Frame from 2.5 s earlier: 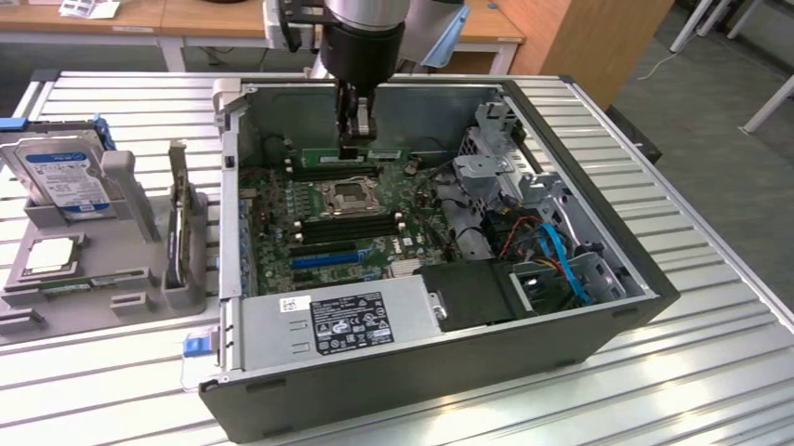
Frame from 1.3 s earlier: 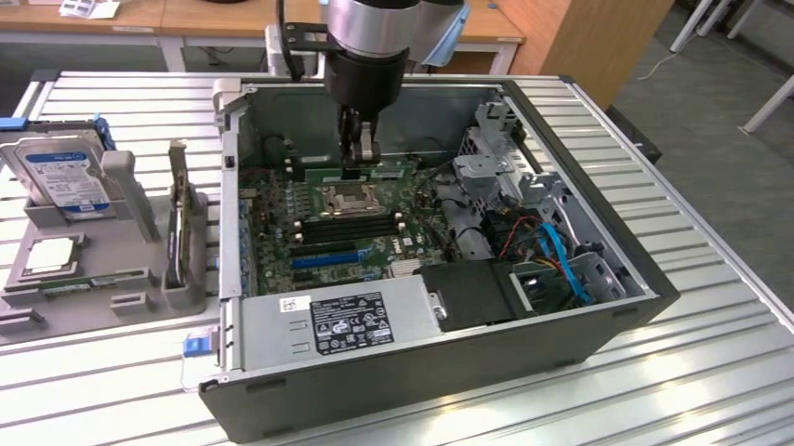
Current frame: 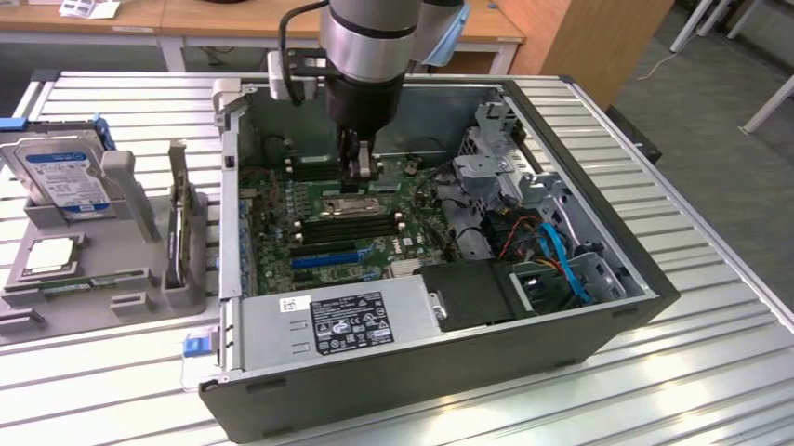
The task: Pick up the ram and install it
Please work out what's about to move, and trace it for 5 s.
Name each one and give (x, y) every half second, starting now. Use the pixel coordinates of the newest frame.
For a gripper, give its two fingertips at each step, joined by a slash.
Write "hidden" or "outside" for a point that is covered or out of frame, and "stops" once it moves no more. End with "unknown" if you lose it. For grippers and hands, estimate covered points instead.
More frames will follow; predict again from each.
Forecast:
green RAM stick: (355, 191) (353, 196) (353, 199) (354, 199) (354, 199) (351, 199) (349, 202) (347, 207) (347, 212) stops
gripper: (348, 187)/(348, 189) (347, 192)/(347, 194) (347, 196)/(347, 198) (349, 197)/(349, 198) (349, 197)/(350, 198) (345, 197)/(346, 198) (344, 199)/(344, 200) (343, 203)/(344, 205) (343, 208)/(343, 209) (343, 212)/(343, 214) (343, 216)/(343, 217)

